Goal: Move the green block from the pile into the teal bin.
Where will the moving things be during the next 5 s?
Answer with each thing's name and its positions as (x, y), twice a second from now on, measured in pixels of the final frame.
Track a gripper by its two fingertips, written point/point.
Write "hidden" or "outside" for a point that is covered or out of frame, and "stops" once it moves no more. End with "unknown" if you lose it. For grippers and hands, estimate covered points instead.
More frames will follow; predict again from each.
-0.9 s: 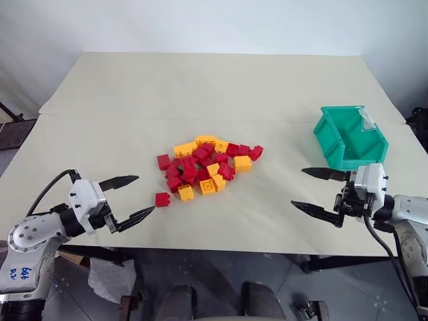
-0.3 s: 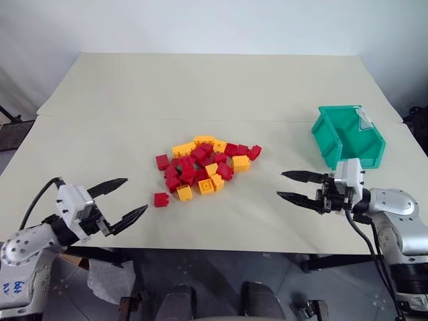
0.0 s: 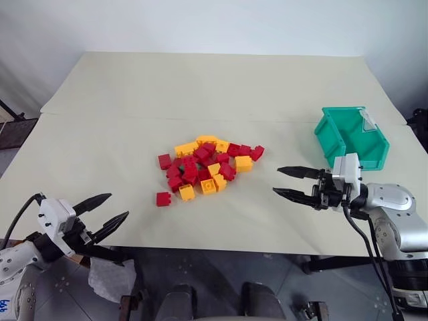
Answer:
green block: (184, 169) (186, 168) (186, 167) (188, 166) (191, 166) (193, 165) (193, 165) (193, 166) (194, 161) stops
red block: (188, 164) (191, 163) (188, 158) (182, 147) (181, 141) (183, 141) (183, 141) (183, 141) (174, 128) stops
yellow block: (186, 193) (188, 192) (188, 193) (188, 193) (189, 192) (189, 192) (189, 192) (188, 193) (191, 196) (193, 198) (193, 200)
red block: (189, 178) (191, 177) (190, 177) (189, 178) (190, 178) (192, 177) (192, 177) (191, 180) (188, 183) (189, 185) (191, 187)
left gripper: (112, 194)/(129, 211) (160, 187)/(166, 194) (191, 176)/(192, 178) (185, 165)/(185, 167) (181, 168)/(182, 170) (179, 153)/(184, 166) (184, 145)/(191, 165) (188, 157)/(190, 180) (184, 146)/(188, 167) (189, 147)/(195, 167) (197, 152)/(203, 172)
right gripper: (277, 169)/(272, 189) (288, 170)/(279, 199) (293, 168)/(281, 200) (293, 167)/(279, 199) stops

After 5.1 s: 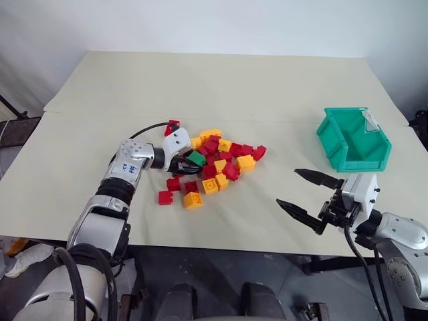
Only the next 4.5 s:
green block: (196, 159) (189, 156) (263, 160) (271, 176) (276, 185) (279, 187) (275, 183) (345, 133) hidden hidden
left gripper: (195, 151)/(203, 169) (189, 148)/(195, 168) (265, 148)/(270, 174) (274, 153)/(274, 182) (242, 130)/(241, 165) (168, 165)/(173, 198) (169, 171)/(175, 204) (180, 150)/(194, 178) (173, 156)/(189, 183) (155, 172)/(171, 198)
right gripper: (294, 170)/(276, 199) (294, 174)/(276, 203) (323, 187)/(300, 211) (323, 180)/(297, 201) (300, 171)/(278, 191) (288, 179)/(269, 196) (282, 183)/(272, 191) (352, 140)/(338, 140) (358, 136)/(342, 144) (338, 143)/(317, 164)

